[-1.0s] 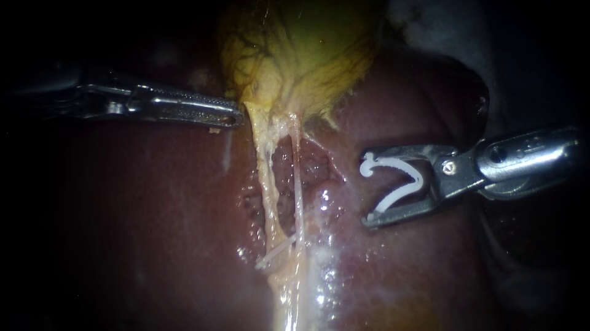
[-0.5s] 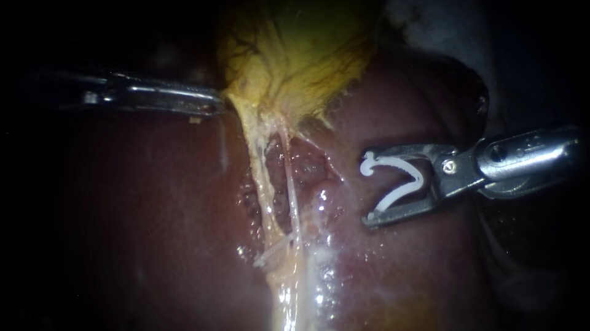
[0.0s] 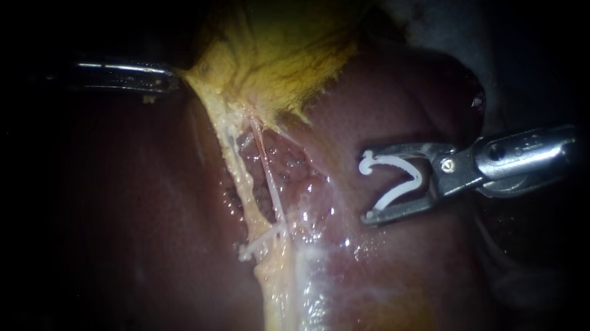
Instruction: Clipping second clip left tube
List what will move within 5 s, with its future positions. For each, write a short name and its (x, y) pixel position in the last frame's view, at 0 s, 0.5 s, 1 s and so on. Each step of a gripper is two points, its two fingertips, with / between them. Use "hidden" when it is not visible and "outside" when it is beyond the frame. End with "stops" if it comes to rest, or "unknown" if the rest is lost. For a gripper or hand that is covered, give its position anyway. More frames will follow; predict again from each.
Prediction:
white surgical clip: (391, 181) (377, 186) (345, 192) (315, 204) (304, 209) (294, 211) (280, 214) (265, 216) (260, 234) (254, 249) (245, 250)
yellow-green gallbladder: (276, 52) (280, 50) (286, 52) stops
pale yellow cystic duct: (238, 170) (242, 168) (249, 170) (251, 171) (252, 171) (252, 171) (253, 171) (254, 171) (249, 173) (246, 175) (243, 176)
left gripper: (181, 74)/(179, 85) (195, 71)/(193, 82) (205, 72)/(203, 83) (209, 72)/(207, 84) stops
right gripper: (362, 154)/(361, 220) (348, 160)/(348, 223) (318, 170)/(315, 232) (289, 186)/(288, 243) (279, 192)/(279, 244) (270, 194)/(271, 245) (254, 195)/(258, 248) (238, 196)/(244, 252) (232, 219)/(246, 269) (226, 240)/(245, 281) (217, 248)/(227, 273)

